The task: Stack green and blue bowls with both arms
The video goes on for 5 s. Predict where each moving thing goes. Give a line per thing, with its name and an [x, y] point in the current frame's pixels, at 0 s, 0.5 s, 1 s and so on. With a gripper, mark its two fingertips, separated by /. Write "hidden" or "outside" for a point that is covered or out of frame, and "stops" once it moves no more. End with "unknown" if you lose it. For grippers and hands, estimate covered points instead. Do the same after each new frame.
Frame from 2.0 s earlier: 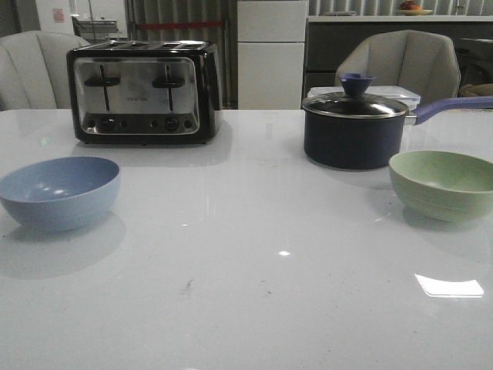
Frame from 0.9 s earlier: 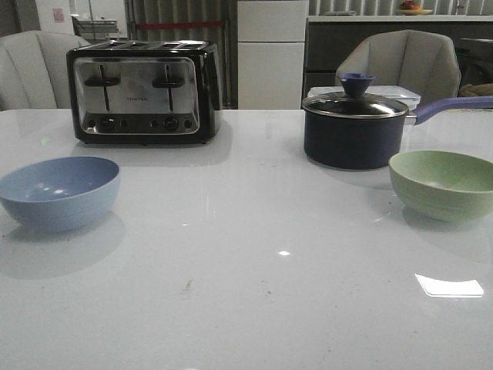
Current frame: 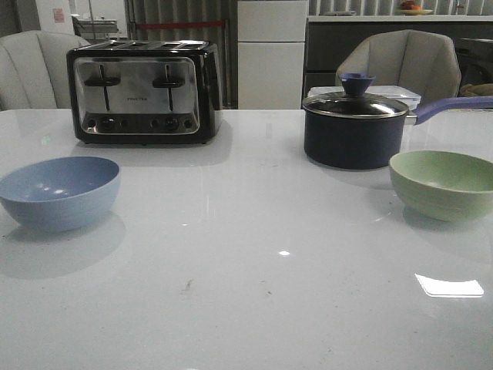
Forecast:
green bowl: [448, 186] [448, 186] [448, 186] [448, 186] [447, 185] [430, 166] [413, 146] [310, 149] [261, 207] [253, 244] [253, 244]
robot's right gripper: outside outside outside outside [491, 164]/outside [487, 197]/outside [477, 175]/outside [340, 149]/[354, 149] [294, 218]/[308, 216] [280, 234]/[310, 229] [300, 123]/[336, 117]

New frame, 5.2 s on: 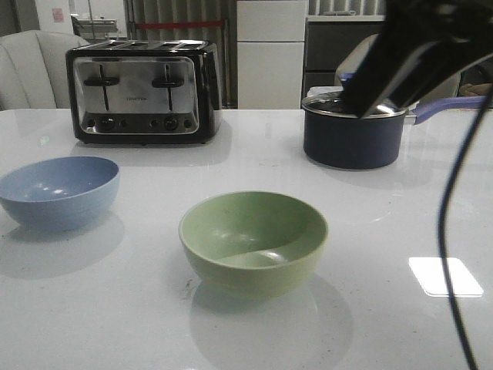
blue bowl: [59, 193] [59, 193] [59, 193] [59, 193] [59, 193] [66, 178] [81, 141] [186, 125] [228, 178] [253, 213] [253, 217]
robot's left gripper: outside outside outside outside outside/[31, 194] [5, 198]/[19, 197] [33, 146]/[43, 145] [157, 103]/[167, 103] [202, 179]/[212, 181] [204, 199]/[216, 201] [189, 143]/[217, 146]
robot's right gripper: [348, 113]/[385, 106] outside outside stops

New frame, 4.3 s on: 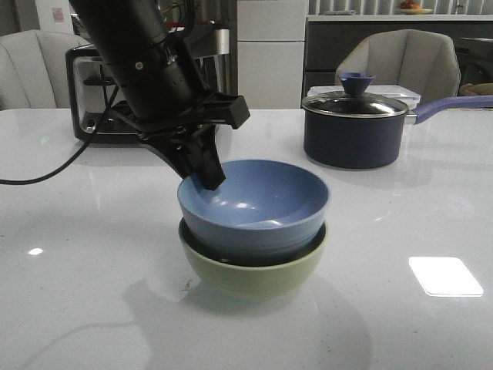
blue bowl: [253, 211] [253, 215] [252, 219] [252, 223] stops
robot's left gripper: [206, 191]/[215, 192] [199, 193]/[225, 198] [124, 50]/[153, 52] outside outside outside outside outside outside outside outside

